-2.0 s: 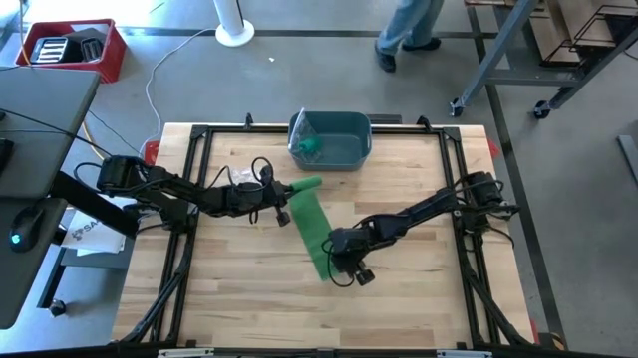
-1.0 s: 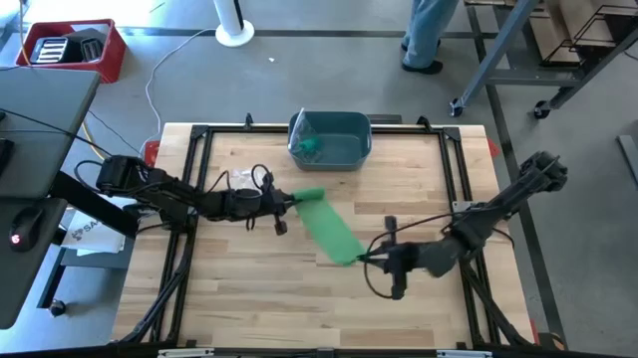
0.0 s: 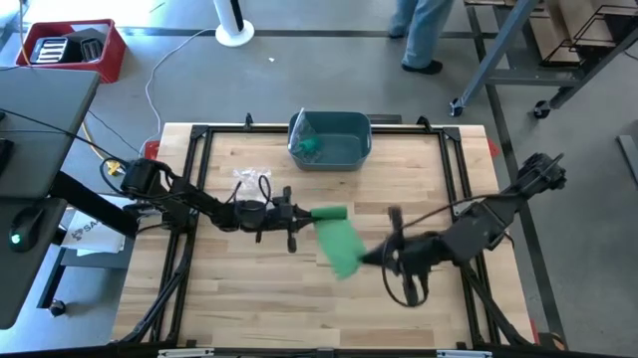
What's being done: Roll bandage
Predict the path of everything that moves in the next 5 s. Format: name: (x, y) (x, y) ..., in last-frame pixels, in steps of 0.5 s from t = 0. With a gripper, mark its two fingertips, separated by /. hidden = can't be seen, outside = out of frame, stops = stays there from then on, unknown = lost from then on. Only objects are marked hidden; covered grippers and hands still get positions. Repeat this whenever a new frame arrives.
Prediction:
green elastic bandage: (338, 240) (340, 254) (336, 224) (346, 208) (348, 216) (338, 242) (331, 254) (326, 260) stops
robot's left gripper: (320, 216)/(320, 217) (319, 200)/(319, 201) (319, 227)/(319, 228) (325, 252)/(325, 253) (324, 262)/(323, 263) (318, 273)/(318, 274) (312, 265)/(311, 266) (314, 258)/(314, 259) stops
robot's right gripper: (358, 259)/(358, 259) (359, 323)/(359, 323) (356, 228)/(356, 228) (358, 164)/(358, 164) (380, 142)/(380, 142) (360, 190)/(360, 190) (348, 232)/(348, 231) (355, 272)/(353, 258) (355, 257)/(357, 246) (344, 263)/(345, 253) (338, 255)/(338, 252)

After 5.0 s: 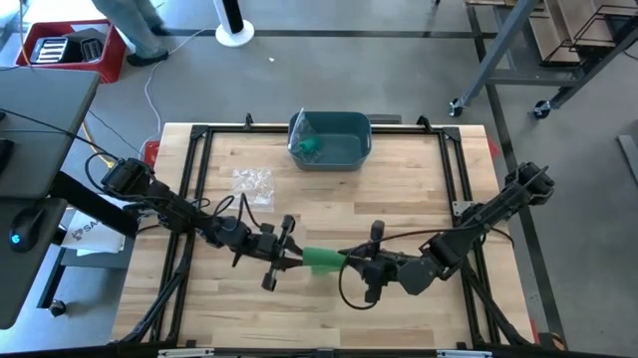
green elastic bandage: (324, 260) (332, 264) (335, 258) (337, 255) (337, 252) (338, 250) (337, 250) (333, 257) (329, 265) (329, 252) (313, 224)
robot's left gripper: (314, 259)/(313, 263) (307, 246)/(305, 255) (304, 255)/(302, 265) (308, 249)/(307, 260) (315, 242)/(313, 262) (323, 233)/(324, 254) (326, 227)/(327, 247) (327, 237)/(327, 247) (320, 258)/(320, 262) (324, 220)/(324, 220) (302, 195)/(302, 197)
robot's right gripper: (338, 255)/(338, 252) (345, 257)/(344, 256) (349, 246)/(349, 246) (352, 246)/(352, 246) (351, 245)/(351, 245) (351, 242)/(350, 242) (350, 236)/(350, 235) (344, 238)/(344, 234) (361, 243)/(362, 229) (365, 272)/(363, 259) (334, 262)/(331, 251)

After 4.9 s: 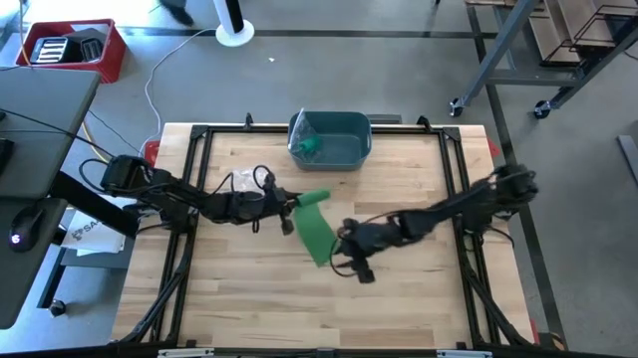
green elastic bandage: (314, 225) (311, 223) (311, 221) (317, 224) (321, 226) (323, 230) (324, 234) (325, 224) (327, 211) (324, 214) (321, 223)
robot's left gripper: (305, 196)/(306, 198) (298, 194)/(299, 196) (294, 188)/(296, 190) (290, 192)/(290, 193) (298, 212)/(298, 213) (302, 201)/(302, 201) (300, 191)/(301, 192) (301, 213)/(301, 214) (307, 228)/(307, 229) (307, 224)/(307, 225) (308, 203)/(309, 204)
robot's right gripper: (337, 267)/(335, 256) (331, 257)/(327, 248) (332, 261)/(332, 260) (342, 271)/(342, 271) (347, 226)/(347, 226) (350, 268)/(350, 268) (354, 288)/(354, 288) (349, 234)/(349, 234) (340, 172)/(340, 172) (334, 198)/(334, 198) (358, 298)/(358, 298)

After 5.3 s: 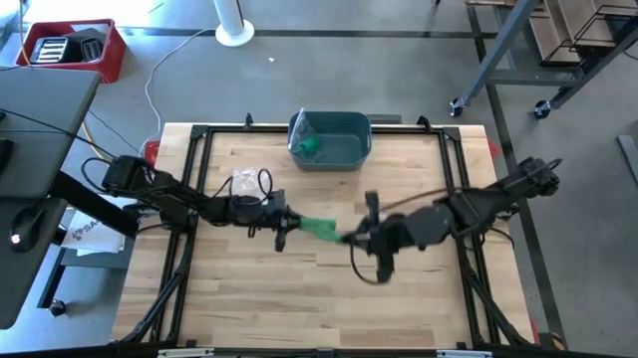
green elastic bandage: (319, 229) (323, 233) (334, 248) (329, 243) (321, 238) (318, 250) (318, 260) (320, 263) stops
robot's left gripper: (309, 221)/(309, 222) (308, 224)/(308, 225) (313, 213)/(313, 213) (311, 214)/(311, 215) (307, 244)/(307, 245) (300, 267)/(300, 268) (302, 263)/(302, 264) (309, 262)/(309, 263) (316, 263)/(316, 264) (316, 261)/(316, 262) (317, 257)/(317, 259)
robot's right gripper: (337, 244)/(337, 244) (341, 243)/(341, 243) (366, 297)/(366, 297) (357, 288)/(357, 288) (340, 206)/(340, 206) (333, 224)/(333, 224) (337, 254)/(335, 246) (340, 265)/(340, 255) (348, 276)/(349, 265) (344, 272)/(344, 261) (341, 267)/(341, 256)

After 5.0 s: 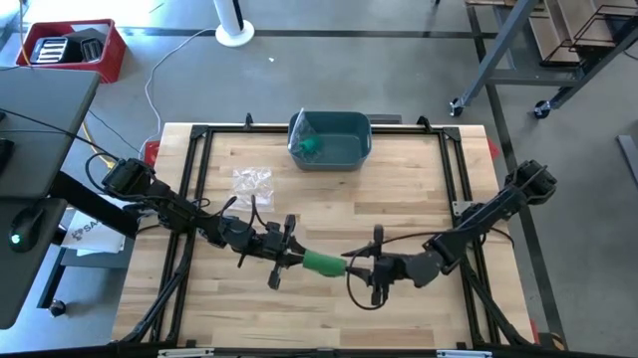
green elastic bandage: (325, 264) (325, 259) (336, 260) (343, 260) (342, 259) (342, 257) (342, 256) (339, 257) (337, 256) (336, 246) (336, 230)
robot's left gripper: (317, 257)/(317, 259) (318, 253)/(317, 259) (308, 252)/(305, 262) (305, 248)/(304, 262) (319, 250)/(317, 267) (324, 243)/(323, 261) (326, 237)/(326, 255) (327, 240)/(326, 257) (326, 244)/(326, 248) (325, 256)/(324, 257) (330, 215)/(331, 216)
robot's right gripper: (341, 267)/(341, 256) (339, 259)/(339, 256) (350, 257)/(350, 256) (356, 253)/(356, 252) (355, 250)/(355, 249) (355, 250)/(355, 249) (356, 247)/(356, 247) (352, 250)/(352, 250) (354, 247)/(354, 235) (370, 260)/(370, 246) (349, 257)/(350, 245)

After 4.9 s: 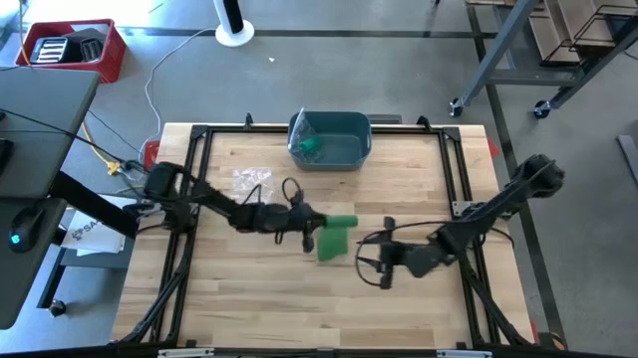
green elastic bandage: (336, 234) (334, 215) (331, 212) (331, 212) (330, 211) (329, 211) (332, 212) (329, 222) (323, 226) stops
robot's left gripper: (330, 219)/(330, 220) (329, 198)/(330, 199) (323, 196)/(326, 202) (322, 195)/(326, 202) (316, 189)/(319, 194) (313, 189)/(313, 190) (319, 202)/(319, 203) (313, 202)/(313, 202) (309, 214)/(309, 214) (308, 223)/(308, 223) (307, 227)/(307, 227)
robot's right gripper: (357, 256)/(357, 244) (338, 259)/(336, 246) (331, 247)/(328, 232) (332, 243)/(327, 230) (332, 244)/(332, 244) (329, 246)/(329, 246) (330, 220)/(330, 220) (333, 257)/(333, 257) (322, 246)/(322, 246) (320, 219)/(320, 219) (322, 214)/(322, 214)

